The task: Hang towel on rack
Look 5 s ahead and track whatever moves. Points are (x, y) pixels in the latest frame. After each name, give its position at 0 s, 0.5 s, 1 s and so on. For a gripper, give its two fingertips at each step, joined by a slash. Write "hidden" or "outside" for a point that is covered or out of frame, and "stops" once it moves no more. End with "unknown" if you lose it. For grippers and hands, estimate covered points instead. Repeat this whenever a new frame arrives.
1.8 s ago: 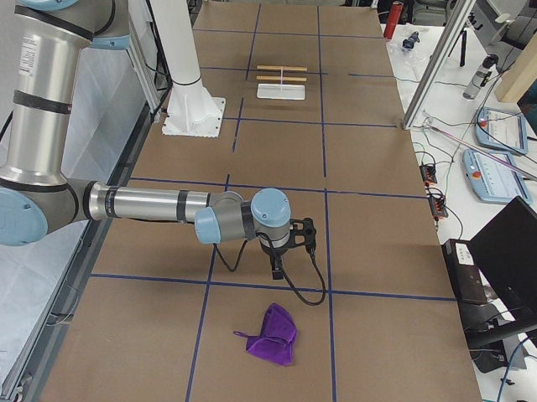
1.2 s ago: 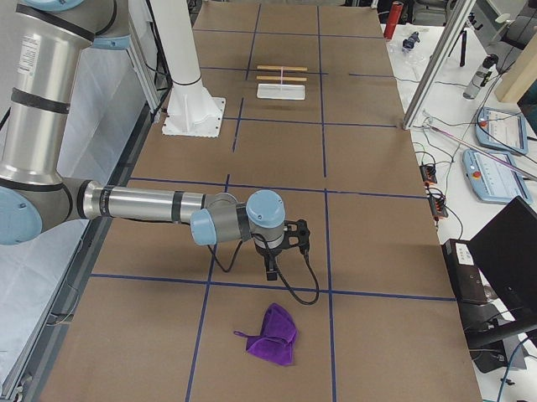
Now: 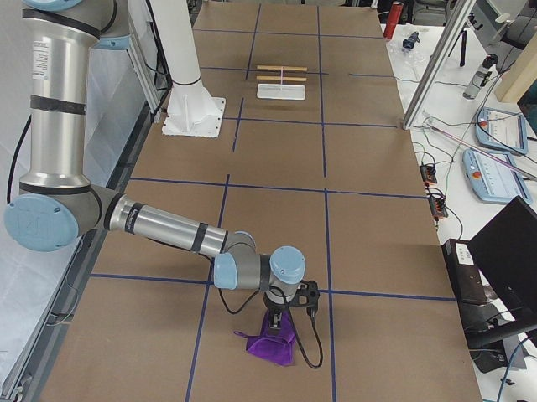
purple towel: (274, 337) (274, 337) (274, 336) (276, 324) (279, 301) (283, 224) (285, 156) (280, 119) (274, 84) (273, 78) (273, 73)
robot's left gripper: outside/(299, 4) outside/(299, 4) outside/(299, 4) outside/(299, 4) (302, 1)/(298, 4) (301, 12)/(299, 14) (300, 29)/(302, 29) (295, 56)/(303, 56) (292, 69)/(303, 71) (289, 75)/(302, 77) (284, 78)/(297, 81)
robot's right gripper: (273, 302)/(272, 328) (275, 322)/(272, 346) (275, 333)/(274, 339) (282, 319)/(282, 320) (283, 263)/(283, 263) (284, 178)/(284, 178) (287, 99)/(287, 99) (279, 57)/(279, 57) (275, 40)/(275, 40) (273, 33)/(273, 34) (273, 29)/(273, 30)

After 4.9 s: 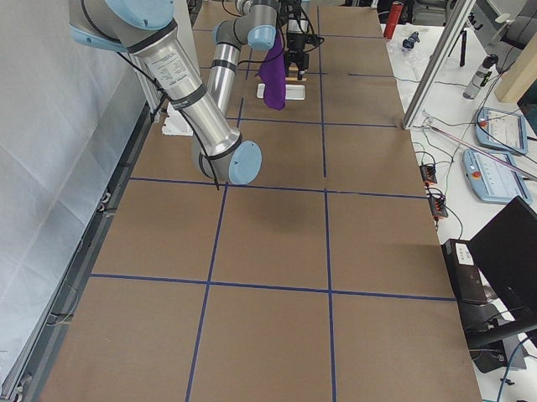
purple towel: (273, 73) (273, 70) (274, 69) (275, 69) (275, 69) (276, 68) (278, 67) (284, 71) (295, 78) (296, 74) (290, 79)
robot's left gripper: (285, 78)/(297, 81) (280, 82)/(291, 85) (277, 86)/(286, 89) (274, 84)/(284, 88) (274, 83)/(284, 87) (275, 85)/(282, 88) (278, 85)/(278, 85) (289, 76)/(289, 76) (299, 66)/(300, 66) (299, 60)/(299, 60) (291, 65)/(291, 65)
robot's right gripper: (273, 30)/(273, 30) (273, 27)/(273, 27) (273, 25)/(274, 26) (276, 25)/(276, 25) (278, 25)/(278, 25) (278, 24)/(278, 25) (277, 24)/(277, 24) (277, 29)/(279, 41) (275, 34)/(277, 58) (281, 46)/(282, 70) (284, 51)/(284, 75)

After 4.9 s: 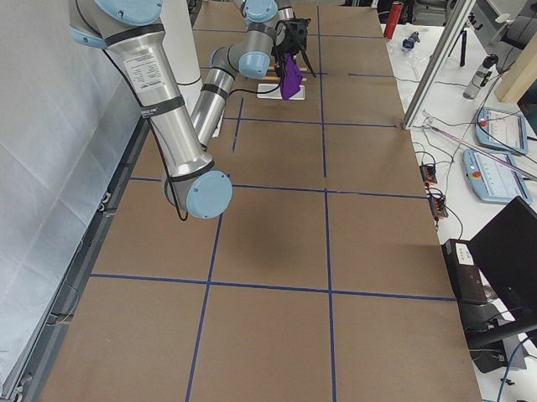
robot's left gripper: (291, 65)/(292, 65) (289, 63)/(289, 63) (289, 61)/(289, 61) (291, 58)/(291, 57) (290, 59)/(294, 58) (289, 58)/(297, 56) (295, 48)/(302, 49) (300, 30)/(301, 34) (306, 5)/(302, 13) outside/(294, 0) outside/(290, 1)
robot's right gripper: (283, 50)/(284, 74) (284, 54)/(284, 77) (285, 55)/(285, 78) (285, 55)/(285, 78) (285, 55)/(285, 78) (286, 57)/(286, 81) (292, 86)/(291, 108) (297, 149)/(300, 170) (298, 204)/(304, 229) (285, 231)/(292, 258) (282, 237)/(289, 264)

